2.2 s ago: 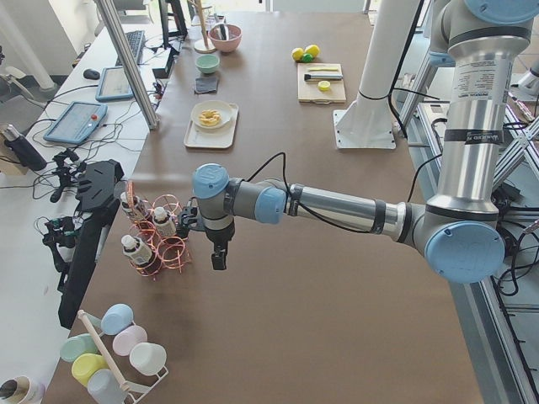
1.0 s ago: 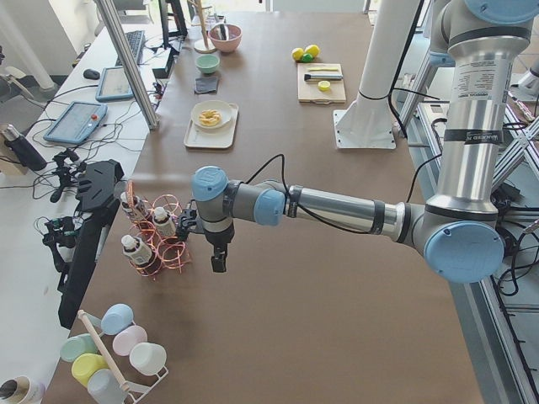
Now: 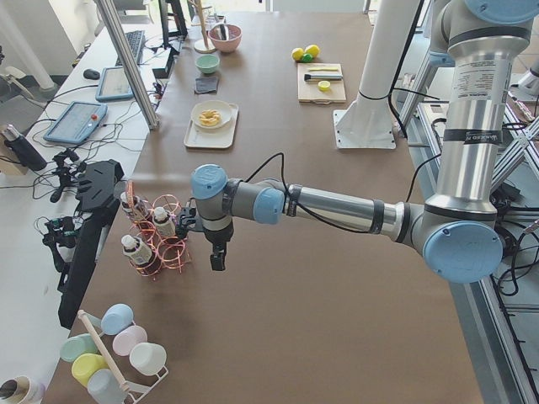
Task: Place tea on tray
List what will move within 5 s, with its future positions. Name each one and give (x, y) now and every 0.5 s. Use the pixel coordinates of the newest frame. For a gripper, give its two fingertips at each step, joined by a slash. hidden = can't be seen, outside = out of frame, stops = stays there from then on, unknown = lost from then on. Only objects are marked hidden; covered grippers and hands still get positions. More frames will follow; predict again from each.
robot's left gripper: (221, 269)/(227, 243) (222, 270)/(227, 244) (221, 270)/(227, 244) (221, 269)/(226, 243) (219, 269)/(225, 243) (197, 254)/(205, 228) (197, 242)/(208, 218) (192, 228)/(201, 204) (176, 220)/(184, 198) (160, 221)/(168, 200) (151, 222)/(159, 203)

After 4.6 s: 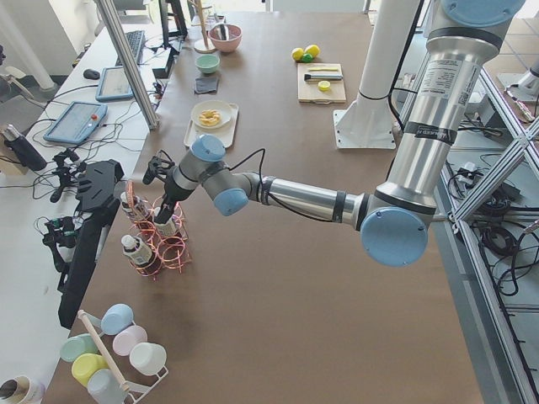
tea bottle with white cap: (166, 226) (166, 226) (166, 226) (166, 227) (165, 226) (159, 216) (156, 203) (163, 178) (174, 154) (203, 130) (231, 112)
robot's left gripper: (157, 222)/(165, 201) (152, 222)/(159, 203) (155, 222)/(162, 204) (158, 222)/(164, 207) (157, 218)/(161, 211) (152, 213)/(155, 204) (140, 190)/(143, 181) (140, 170)/(143, 162) (163, 136)/(166, 129) (197, 113)/(198, 107) (227, 96)/(227, 91)

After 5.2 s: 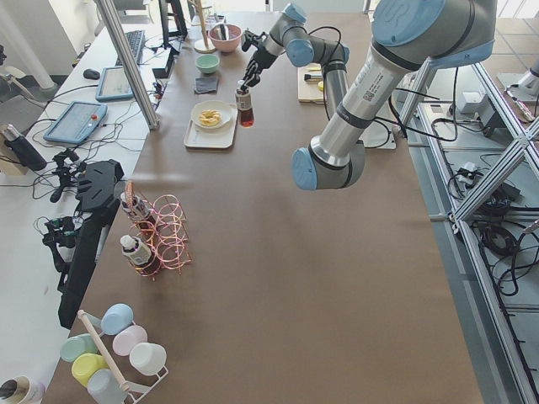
tea bottle with white cap: (244, 105) (256, 104) (266, 104) (267, 106) (269, 109) stops
robot's left gripper: (242, 92)/(241, 87) (260, 88)/(261, 84) (266, 90)/(267, 86) (270, 95)/(271, 92) (271, 97)/(271, 93) (272, 100)/(273, 89) (265, 94)/(267, 82) (243, 115)/(248, 103) (224, 159)/(228, 146) (197, 214)/(205, 197) (190, 267)/(200, 241)
robot's right gripper: (264, 6)/(265, 0) (265, 6)/(266, 0) (266, 7)/(267, 1) (267, 7)/(268, 1) (267, 7)/(268, 1) (266, 7)/(267, 1) (263, 4)/outside (260, 6)/(262, 0) (254, 19)/(257, 13) (250, 36)/(254, 30) (252, 52)/(254, 45)

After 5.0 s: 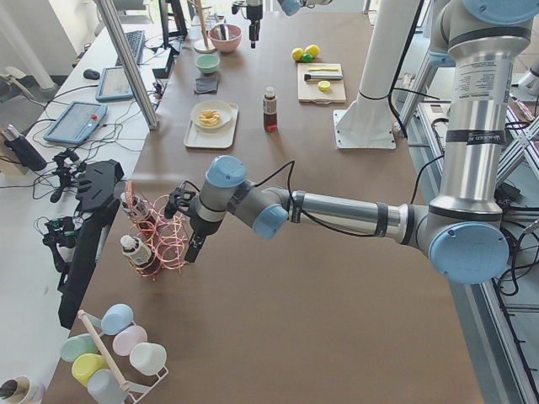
tea bottle with white cap: (270, 110) (270, 110) (270, 110) (270, 110) (270, 110) (270, 110) (270, 110) (270, 110) (270, 109) (265, 103) (260, 97)
robot's left gripper: (189, 264)/(200, 239) (209, 293)/(216, 262) (215, 304)/(219, 272) (217, 308)/(220, 276) (217, 308)/(221, 277) (214, 311)/(217, 279) (210, 310)/(214, 278) (205, 304)/(209, 273) stops
robot's right gripper: (251, 51)/(254, 44) (255, 61)/(257, 53) (259, 68)/(262, 61) (265, 79)/(268, 70) (270, 87)/(272, 77) (262, 93)/(264, 81) (261, 95)/(263, 85) (263, 95)/(264, 86) (266, 98)/(267, 88) (266, 97)/(266, 91) (258, 83)/(259, 79)

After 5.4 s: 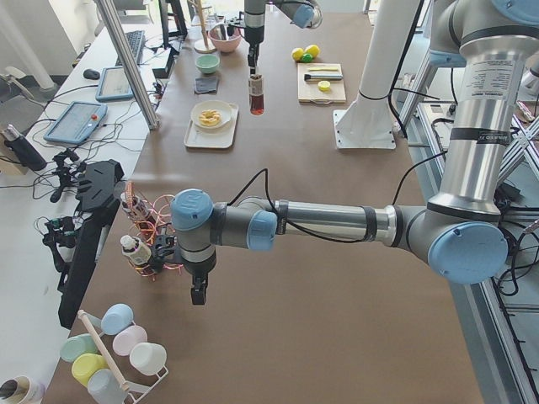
tea bottle with white cap: (256, 93) (238, 101) (219, 109) (208, 116) (209, 119) stops
robot's left gripper: (201, 301)/(205, 270) (198, 301)/(203, 270) (199, 302)/(203, 272) (200, 304)/(204, 273) (201, 305)/(204, 274) (200, 305)/(204, 275) (200, 305)/(204, 274) (202, 304)/(205, 273) (208, 310)/(211, 279) stops
robot's right gripper: (245, 76)/(246, 72) (224, 84)/(226, 80) (205, 95)/(208, 91) (200, 101)/(202, 97) (203, 107)/(205, 102) (203, 107)/(205, 102) (200, 107)/(205, 95) (214, 92)/(220, 79) (250, 63)/(254, 50) (261, 32)/(260, 18) (253, 16)/(250, 3)

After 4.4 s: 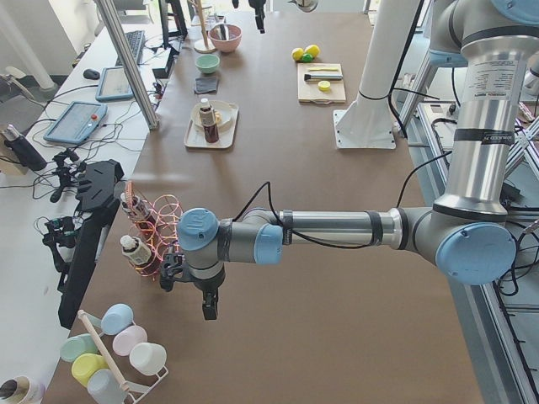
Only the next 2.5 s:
robot's left gripper: (213, 314)/(215, 283) (212, 312)/(214, 281) (210, 307)/(213, 276) stops
robot's right gripper: (261, 36)/(261, 21) (253, 16)/(251, 3) (252, 16)/(251, 7) (261, 10)/(259, 3) stops

